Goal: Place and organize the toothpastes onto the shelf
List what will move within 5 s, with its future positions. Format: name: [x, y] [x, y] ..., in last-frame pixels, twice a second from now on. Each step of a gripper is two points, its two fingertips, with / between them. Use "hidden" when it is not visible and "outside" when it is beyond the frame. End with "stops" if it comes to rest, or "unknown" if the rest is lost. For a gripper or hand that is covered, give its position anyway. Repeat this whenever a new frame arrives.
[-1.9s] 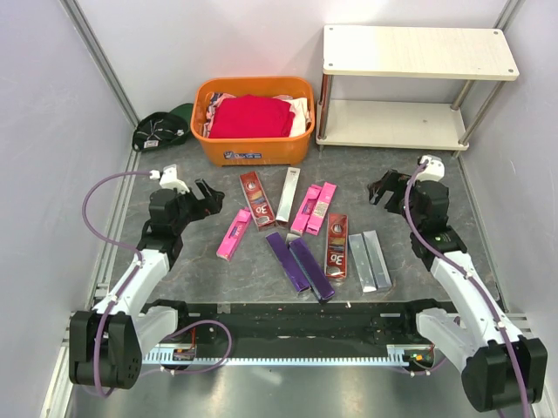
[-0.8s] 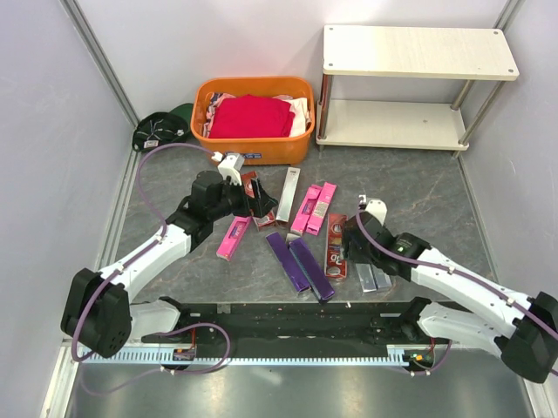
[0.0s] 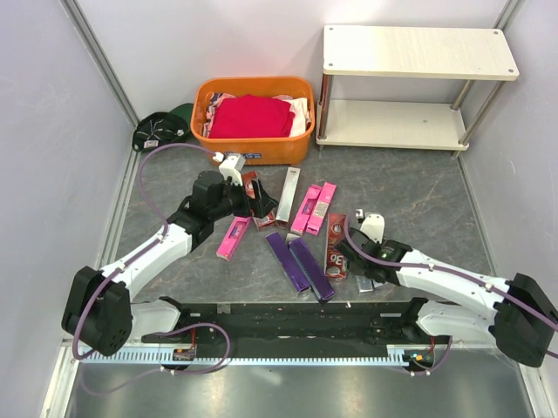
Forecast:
silver toothpaste box: [360, 263] [346, 249] [332, 235] [318, 224] [299, 230] [290, 212] [288, 206] [296, 204] [312, 192] [327, 170] [337, 135]
robot's left gripper: [254, 199]/[277, 202] [255, 200]/[277, 203] [258, 201]/[279, 205] [290, 194]/[299, 204] [306, 202]/[306, 208] [294, 184]/[294, 188] [295, 181]/[295, 184] [289, 179]/[292, 184] [237, 182]/[260, 178] [233, 190]/[258, 186] [235, 194]/[259, 190]
robot's right gripper: [348, 263]/[368, 265] [350, 269]/[363, 270] [341, 245]/[353, 245] [303, 234]/[313, 230] [288, 236]/[296, 231] [297, 227]/[313, 220] [298, 230]/[308, 225] [303, 230]/[310, 227] [313, 223]/[320, 222] [337, 186]/[344, 188] [344, 157]/[349, 162]

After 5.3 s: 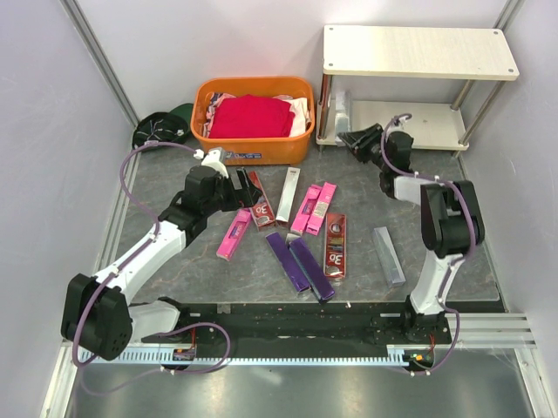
silver toothpaste box: [389, 256] [389, 256] [389, 256] [389, 256] [389, 256] [389, 256] [387, 256] [382, 257] [376, 256] [348, 240] [321, 225]
robot's left gripper: [236, 195]/[260, 191] [236, 200]/[261, 197] [239, 202]/[262, 199] [240, 202]/[264, 200] [243, 205]/[266, 203] [249, 206]/[270, 204] [251, 205]/[272, 203] [252, 205]/[272, 204] [253, 205]/[273, 204] [254, 203]/[273, 202] [269, 197]/[283, 200]
robot's right gripper: [340, 136]/[343, 141] [334, 124]/[337, 129] [331, 124]/[339, 134] [336, 127]/[350, 141] [340, 152]/[357, 166] [347, 171]/[370, 182] [366, 212]/[393, 223] [371, 236]/[398, 247] [362, 255]/[381, 259] [360, 250]/[372, 253] [321, 211]/[329, 212]

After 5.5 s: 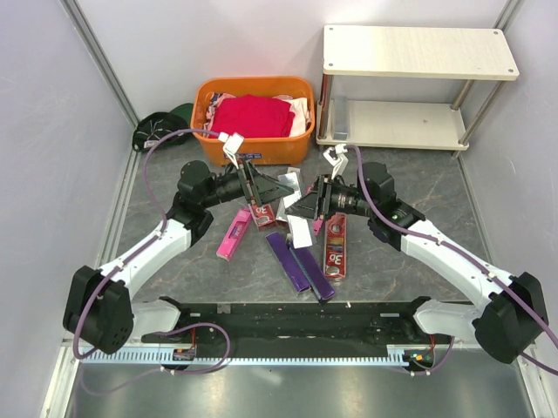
silver toothpaste box: [296, 210] [292, 195] [289, 179] [289, 169] [292, 168] [296, 169] [318, 151] [339, 132] [360, 112] [358, 111] [352, 112]
robot's left gripper: [286, 185]/[293, 190] [297, 189]/[299, 190] [293, 170]/[296, 168] [287, 152]/[289, 149] [288, 150]/[290, 147] [280, 162]/[286, 152] [258, 163]/[276, 157] [253, 168]/[274, 163] stops
robot's right gripper: [287, 210]/[292, 209] [283, 214]/[288, 212] [281, 203]/[294, 201] [298, 195]/[309, 195] [301, 193]/[306, 193] [302, 192]/[308, 194] [330, 176]/[336, 181] [351, 152]/[357, 158] [362, 127]/[367, 134] [356, 129]/[360, 136] [349, 126]/[353, 132]

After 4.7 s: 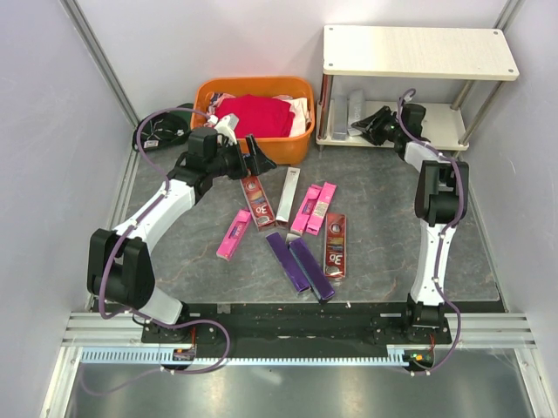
silver toothpaste box: [356, 112] [351, 112] [350, 117] [352, 122] [353, 124] [353, 124] [352, 122] [349, 118] stops
robot's left gripper: [255, 169]/[275, 165] [257, 171]/[276, 167] [257, 171]/[276, 168] [257, 171]/[276, 168] [256, 171]/[276, 168] [257, 172]/[276, 168] [257, 174]/[277, 170] [258, 175]/[277, 171] [259, 176]/[278, 173] [259, 181]/[278, 177] [259, 191]/[278, 188]
robot's right gripper: [353, 126]/[358, 133] [348, 127]/[353, 133] [345, 128]/[353, 139] [344, 149]/[358, 164] [347, 139]/[358, 152] [355, 116]/[367, 129] [356, 120]/[364, 130] [351, 116]/[356, 122] [346, 111]/[359, 126] [350, 139]/[365, 155] [345, 156]/[365, 167]

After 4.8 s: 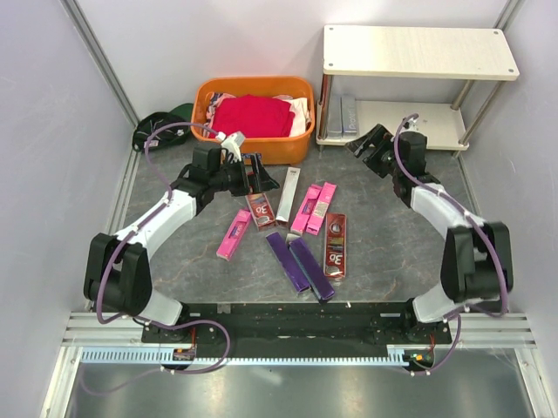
red toothpaste box with white side: [288, 197] [288, 197] [288, 197] [288, 197] [287, 197] [286, 190] [293, 152] [288, 134] [291, 135] [295, 135] [295, 138]
robot's left gripper: [259, 188]/[278, 185] [258, 192]/[277, 189] [259, 200]/[282, 200] [275, 188]/[298, 191] [281, 194]/[297, 197] [286, 186]/[297, 188] [294, 138]/[303, 137] [295, 129]/[295, 123] [299, 124]/[298, 119] [302, 130]/[301, 124] [303, 131]/[301, 125]
robot's right gripper: [347, 146]/[365, 159] [342, 176]/[364, 186] [342, 186]/[364, 196] [341, 189]/[363, 198] [340, 190]/[362, 200] [339, 188]/[361, 198] [336, 169]/[356, 178] [323, 165]/[331, 175] [299, 166]/[305, 175] [292, 157]/[298, 164] [291, 162]/[294, 166]

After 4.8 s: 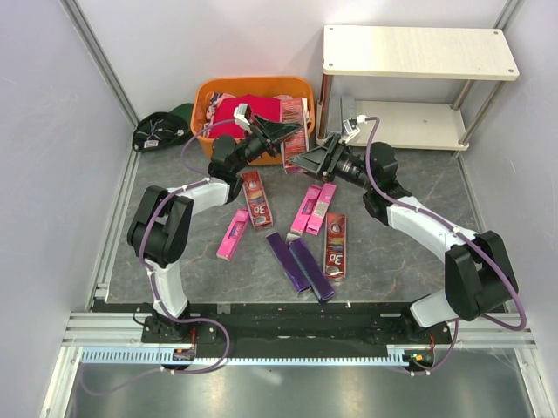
red toothpaste box with white side: [295, 136] [295, 140] [297, 145] [325, 158] [352, 163] [360, 140] [368, 118] [375, 113] stops
robot's left gripper: [303, 131]/[301, 125] [303, 136]/[301, 125] [286, 153]/[297, 140] [246, 168]/[271, 164] [243, 169]/[269, 167] [246, 169]/[273, 169] [249, 172]/[275, 172] [250, 172]/[277, 172] [256, 173]/[281, 173] [259, 173]/[284, 173] [261, 173]/[285, 173]
robot's right gripper: [290, 160]/[295, 166] [290, 163]/[293, 167] [294, 169]/[298, 174] [325, 183]/[330, 188] [344, 183]/[350, 188] [357, 147]/[362, 153] [361, 132]/[364, 138] [367, 127]/[370, 134] [362, 126]/[371, 136] [375, 125]/[390, 140] [377, 110]/[389, 126]

